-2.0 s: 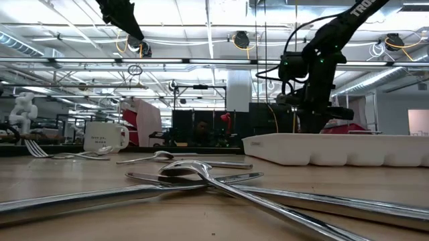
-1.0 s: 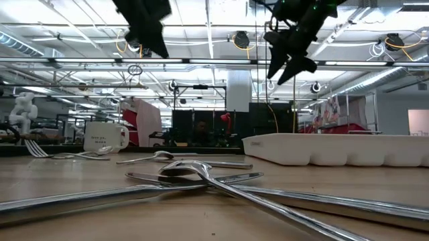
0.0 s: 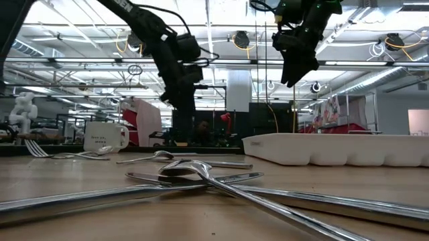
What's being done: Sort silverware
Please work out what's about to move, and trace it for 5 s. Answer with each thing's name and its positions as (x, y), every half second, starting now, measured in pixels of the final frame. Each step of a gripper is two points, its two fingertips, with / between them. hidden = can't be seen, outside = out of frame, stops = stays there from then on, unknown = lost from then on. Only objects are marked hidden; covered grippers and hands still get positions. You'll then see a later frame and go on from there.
robot's left gripper: (190, 118)/(194, 116) (191, 138)/(196, 137) (185, 155)/(190, 154) (187, 162)/(187, 162) (183, 150)/(183, 150) (173, 88)/(173, 88) (144, 6)/(145, 5) (127, 8)/(127, 7) (123, 11)/(124, 10) stops
robot's right gripper: (281, 84)/(287, 87) (289, 87)/(293, 90) (292, 88)/(297, 91) (293, 88)/(298, 91) (293, 88)/(297, 91) (285, 78)/(285, 85) (208, 94)/(211, 98) (200, 126)/(198, 125) (186, 143)/(184, 140) (185, 138)/(187, 134) (208, 131)/(208, 131)

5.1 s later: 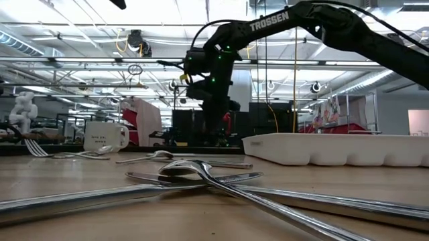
small silver spoon: (147, 158) (147, 158) (147, 158) (141, 159) (132, 159) (132, 159) (132, 159) (132, 159) (132, 159) (131, 159) (128, 160)
robot's left gripper: (125, 11)/(125, 10) (124, 11)/(124, 10) (134, 17)/(135, 17) (129, 48)/(129, 48) (131, 49)/(131, 48) stops
robot's right gripper: (208, 132)/(208, 132) (207, 138)/(207, 138) (213, 155)/(213, 155) (217, 158)/(217, 158) (217, 131)/(217, 131) (167, 125)/(178, 125) (181, 158)/(193, 157) (192, 181)/(193, 181) (183, 147)/(183, 147) (187, 113)/(187, 113) (189, 135)/(191, 135)

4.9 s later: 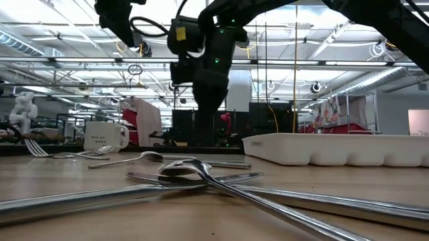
silver table knife: (197, 159) (197, 159) (197, 159) (197, 159) (194, 155) (201, 140) (228, 114) (255, 89) (303, 88) (336, 115) (339, 129)
robot's right gripper: (197, 132)/(197, 132) (180, 156)/(185, 154) (191, 174)/(194, 171) (193, 183)/(194, 183) (186, 159)/(186, 159) (176, 139)/(176, 139) (230, 100)/(230, 100) (237, 73)/(237, 73) (318, 86)/(318, 86) (353, 114)/(353, 114) (341, 123)/(341, 123)

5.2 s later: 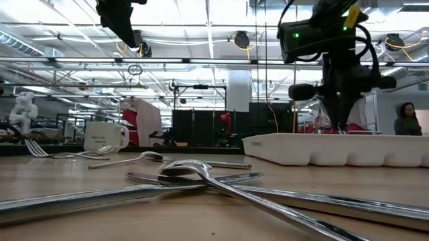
silver fork: (66, 153) (66, 153) (66, 153) (66, 153) (66, 153) (66, 153) (66, 153) (66, 153) (66, 153) (63, 153) (78, 144)
robot's left gripper: (134, 49)/(134, 48) (134, 49)/(134, 48) (134, 49)/(134, 48) (134, 49)/(134, 49) (132, 56)/(132, 56) (106, 112)/(108, 110) (70, 125)/(65, 125) (73, 137)/(66, 138) (85, 151)/(80, 154) (75, 168)/(72, 169) (89, 155)/(88, 155)
robot's right gripper: (339, 130)/(339, 130) (333, 143)/(333, 143) (321, 148)/(321, 148) (314, 131)/(307, 129) (283, 65)/(281, 66) (315, 22)/(313, 26) outside/(338, 2) outside stops

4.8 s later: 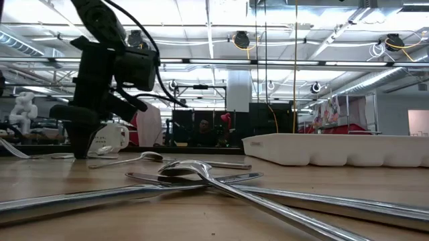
silver fork: (56, 154) (109, 130) (217, 68) (234, 91) (252, 114) (269, 137) hidden hidden hidden hidden hidden
robot's left gripper: (79, 162)/(78, 163) (114, 134)/(114, 134) (217, 71)/(216, 72) (261, 88)/(260, 89) (271, 125)/(270, 126) (277, 140)/(275, 141) (284, 145)/(281, 147) (288, 142)/(281, 147) (280, 101)/(274, 108) (166, 68)/(173, 71) (129, 52)/(134, 53)
robot's right gripper: outside outside outside/(340, 0) outside outside outside outside outside outside outside (269, 38)/(270, 47)

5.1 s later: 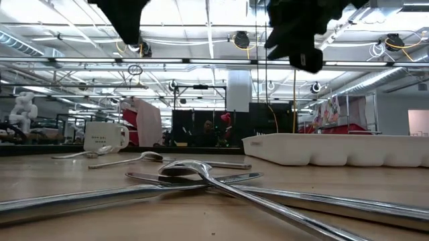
large silver spoon: (255, 198) (255, 198) (243, 199) (236, 199) (234, 199) (233, 199) (233, 199) (274, 199) (327, 198) (366, 197) (369, 197)
silver dinner knife: (288, 198) (288, 198) (282, 196) (280, 196) (280, 196) (280, 196) (275, 195) (306, 190) (349, 185) (377, 181) (379, 181)
silver dinner knife: (124, 195) (124, 195) (124, 193) (125, 192) (126, 190) (126, 190) (127, 190) (130, 192) (133, 195) stops
robot's left gripper: (128, 47)/(133, 47) (121, 16)/(124, 13) (121, 15)/(125, 12) (121, 14)/(124, 12) (122, 14)/(125, 12) (125, 13)/(128, 11) (126, 13)/(129, 11) (127, 13)/(130, 11) (128, 12)/(130, 11) stops
robot's right gripper: (264, 46)/(266, 56) (209, 94)/(217, 104) (208, 171)/(218, 172) (197, 167)/(222, 172) (321, 174)/(318, 172) outside/(327, 224) outside outside outside outside outside

